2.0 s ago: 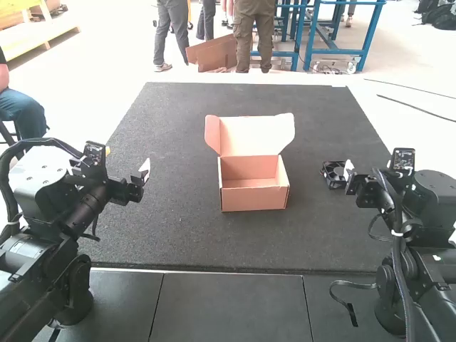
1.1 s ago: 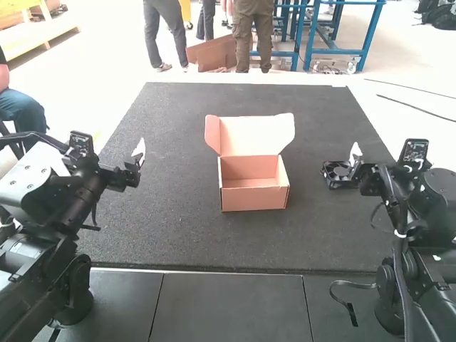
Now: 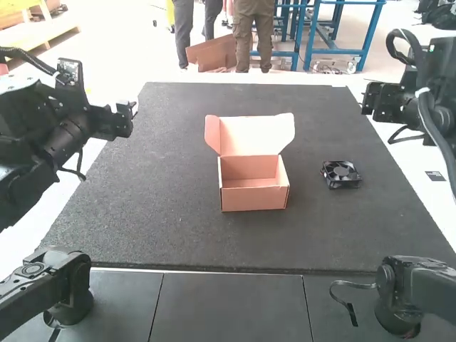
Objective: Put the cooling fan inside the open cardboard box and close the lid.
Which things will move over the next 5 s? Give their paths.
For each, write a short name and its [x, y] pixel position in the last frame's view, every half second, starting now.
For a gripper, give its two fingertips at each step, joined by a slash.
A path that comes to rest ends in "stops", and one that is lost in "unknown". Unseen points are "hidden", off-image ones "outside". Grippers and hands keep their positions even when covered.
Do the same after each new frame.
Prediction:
black cooling fan: [341, 175] [341, 175] [341, 175] [341, 175] [341, 175] [341, 175] [341, 175] [342, 174] [344, 173] [344, 166] [344, 139]
robot's left gripper: [91, 92]/[135, 98] [106, 92]/[146, 93] [112, 113]/[150, 115] [102, 114]/[141, 115] stops
robot's right gripper: [365, 98]/[407, 99] [355, 97]/[392, 98] [382, 131]/[418, 132] [370, 151]/[402, 152] [354, 161]/[383, 161] [352, 162]/[381, 162] [353, 164]/[382, 163] [352, 171]/[379, 171] [359, 172]/[362, 172] [357, 172]/[357, 172] [369, 128]/[369, 128]

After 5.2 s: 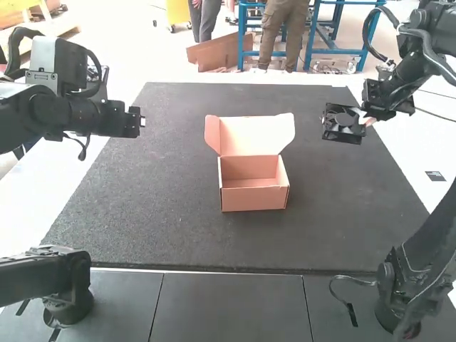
black cooling fan: [344, 124] [283, 122] [252, 139] [245, 153] [248, 164] [251, 175] [251, 186] stops
robot's left gripper: [103, 121]/[142, 122] [104, 127]/[143, 129] [103, 127]/[141, 131] [103, 126]/[142, 129] [103, 125]/[142, 129] [103, 122]/[142, 126] [108, 117]/[146, 121] [121, 115]/[156, 118] [138, 109]/[171, 113] [150, 105]/[181, 108] [161, 106]/[190, 109]
robot's right gripper: [362, 123]/[362, 123] [303, 121]/[303, 121] [271, 136]/[271, 136] [261, 150]/[261, 150] [268, 160]/[268, 160] [262, 162]/[270, 161] [247, 143]/[273, 143] [279, 116]/[308, 113] [284, 104]/[312, 101] [283, 107]/[310, 106] [277, 111]/[303, 111]

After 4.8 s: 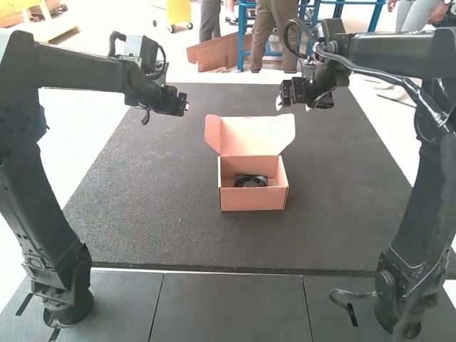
brown cardboard box: [251, 162] [252, 162] [253, 162] [254, 162] [254, 162] [254, 161] [253, 161] [253, 161] [253, 163] [252, 170] [252, 175]
robot's left gripper: [155, 104]/[185, 108] [178, 110]/[206, 114] [185, 114]/[214, 117] [192, 118]/[220, 121] [191, 118]/[220, 121] [190, 121]/[219, 124] [187, 123]/[216, 126] [193, 128]/[222, 131] [196, 131]/[224, 134] [194, 144]/[222, 148] [187, 154]/[216, 159]
robot's right gripper: [279, 107]/[306, 106] [275, 110]/[301, 111] [275, 114]/[297, 116] [283, 115]/[287, 115] [285, 117]/[285, 117] [287, 122]/[287, 122] [286, 127]/[286, 127] [284, 134]/[284, 134] [283, 145]/[283, 145] [283, 165]/[283, 165] [276, 169]/[295, 171]

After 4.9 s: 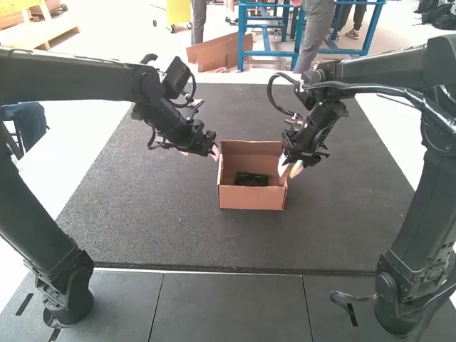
robot's left gripper: [189, 153]/[217, 157] [174, 140]/[204, 147] [169, 107]/[201, 115] [193, 102]/[223, 110] [211, 106]/[240, 116] [215, 123]/[243, 135] [217, 142]/[244, 155] [216, 156]/[242, 169] [217, 99]/[247, 107] [188, 64]/[222, 68] [158, 71]/[194, 75]
robot's right gripper: [281, 172]/[291, 173] [276, 138]/[304, 139] [296, 129]/[325, 127] [311, 129]/[343, 127] [325, 126]/[358, 125] [326, 122]/[360, 122] [323, 128]/[356, 128] [323, 131]/[355, 132] [322, 123]/[355, 123] [326, 91]/[359, 92] [334, 105]/[370, 104]

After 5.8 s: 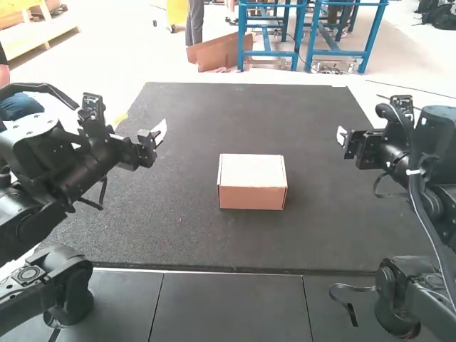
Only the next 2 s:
robot's left gripper: [126, 118]/[163, 125] [119, 114]/[157, 122] [122, 141]/[160, 152] [109, 153]/[147, 157] [102, 157]/[140, 159]
robot's right gripper: [342, 133]/[380, 130] [350, 123]/[391, 120] [337, 156]/[374, 152] [340, 161]/[377, 157] [350, 163]/[389, 161]

